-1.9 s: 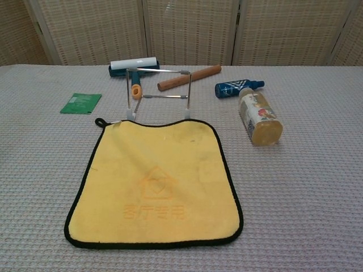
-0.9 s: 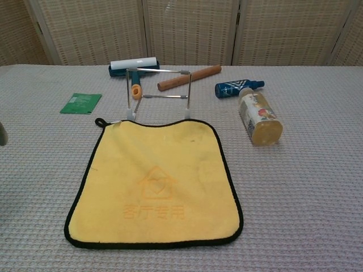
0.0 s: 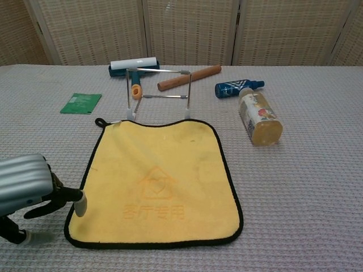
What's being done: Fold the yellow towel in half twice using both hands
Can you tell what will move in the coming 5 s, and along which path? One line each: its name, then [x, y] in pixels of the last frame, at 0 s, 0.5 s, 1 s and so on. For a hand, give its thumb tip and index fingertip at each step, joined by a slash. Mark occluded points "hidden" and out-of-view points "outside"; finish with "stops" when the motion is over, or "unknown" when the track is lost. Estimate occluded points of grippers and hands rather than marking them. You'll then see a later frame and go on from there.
yellow and dark green towel: [155, 185] [156, 185] [157, 184] [158, 184] [157, 184] [157, 184] [156, 184] [155, 184] [149, 192] [144, 193] [139, 181]
left hand: [54, 236]/[80, 215] [71, 237]/[95, 218] [80, 229]/[95, 216] [84, 220]/[93, 214] [83, 220]/[90, 215] [81, 221]/[89, 215] [80, 222]/[87, 216] [73, 218]/[80, 212] [49, 222]/[59, 215] [40, 209]/[51, 200] [58, 168]/[66, 157]
right hand: outside outside outside outside [286, 199]/[263, 177] [257, 225]/[238, 206] [234, 238]/[219, 223] [228, 233]/[222, 222] [231, 241]/[227, 228] [225, 228]/[222, 215] [207, 188]/[205, 177]

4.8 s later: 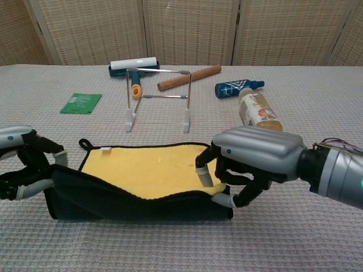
yellow and dark green towel: [141, 185] [135, 174] [136, 170] [141, 173] [142, 172] [143, 171] [143, 171] [143, 171] [143, 171] [149, 172] [148, 172]
left hand: [53, 182]/[62, 172] [65, 147]/[72, 135] [73, 144]/[82, 130] [67, 148]/[90, 118] [53, 141]/[75, 108] [44, 141]/[68, 108] [39, 143]/[62, 110] [38, 143]/[61, 110] [33, 142]/[56, 109] [35, 144]/[58, 112] [31, 144]/[55, 112]
right hand: [212, 198]/[209, 187] [200, 172]/[199, 163] [192, 157]/[190, 148] [187, 154]/[186, 146] [189, 148]/[188, 141] [198, 148]/[192, 138] [213, 154]/[197, 136] [219, 165]/[205, 151] [214, 165]/[207, 162] [234, 174]/[209, 154] [222, 168]/[200, 155]

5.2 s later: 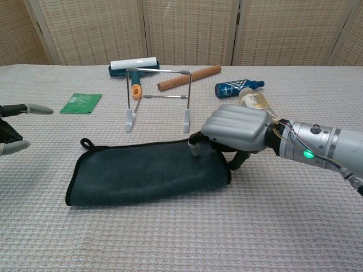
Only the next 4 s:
yellow and dark green towel: [148, 172] [157, 133] [166, 90] [157, 68] [154, 65] [158, 72] [157, 87] [157, 95] [157, 95]
left hand: [30, 144]/[53, 112] [29, 141]/[52, 109] [27, 139]/[51, 105] [20, 140]/[46, 106] [14, 143]/[39, 109] [10, 146]/[34, 113] [8, 145]/[32, 111] [3, 132]/[23, 97] outside
right hand: [217, 165]/[196, 156] [201, 101]/[191, 90] [186, 31]/[179, 18] [168, 7]/[162, 0] [163, 4]/[151, 0] [159, 12]/[145, 3] [166, 17]/[153, 2] [225, 20]/[214, 0] [304, 23]/[301, 0]

